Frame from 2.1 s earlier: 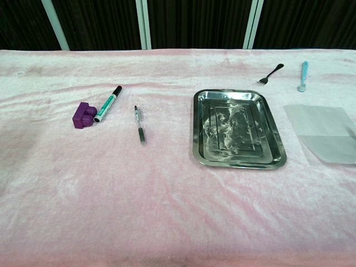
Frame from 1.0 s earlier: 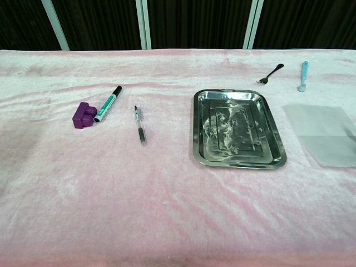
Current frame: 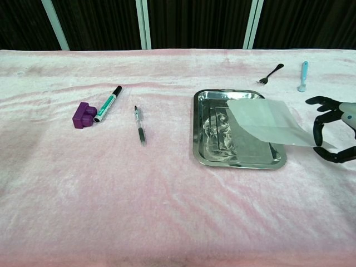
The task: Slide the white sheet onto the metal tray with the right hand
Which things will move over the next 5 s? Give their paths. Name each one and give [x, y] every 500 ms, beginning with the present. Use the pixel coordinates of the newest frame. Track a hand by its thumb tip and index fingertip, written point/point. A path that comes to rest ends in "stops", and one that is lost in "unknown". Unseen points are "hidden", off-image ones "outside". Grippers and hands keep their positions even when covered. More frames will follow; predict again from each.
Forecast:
white paper sheet: [274, 123] [259, 131] [245, 127] [243, 123] [241, 124] [241, 125] [239, 125] [236, 125] stops
right robot hand: [314, 149]/[319, 145] [296, 157]/[301, 153] [278, 154]/[282, 150] [272, 151]/[276, 147] [268, 152]/[272, 149] [268, 155]/[272, 152] [264, 156]/[268, 153] [260, 157]/[263, 153] [259, 158]/[262, 154] [259, 158]/[260, 153] [259, 156]/[254, 148]

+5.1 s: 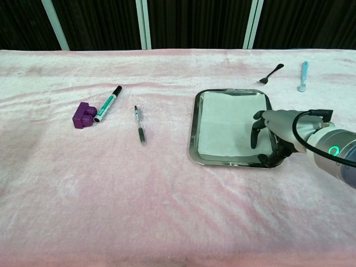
right robot hand: [259, 156]/[253, 147] [252, 143]/[243, 123] [240, 136]/[232, 109] [227, 140]/[219, 115] [229, 145]/[220, 125] [228, 145]/[219, 127] [226, 146]/[217, 127] [225, 145]/[217, 126] [226, 144]/[217, 126] [229, 134]/[220, 114] [276, 111]/[262, 81]

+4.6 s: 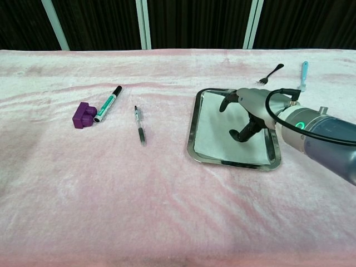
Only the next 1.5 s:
right robot hand: [230, 131]/[221, 111] [288, 106]/[273, 73] outside outside

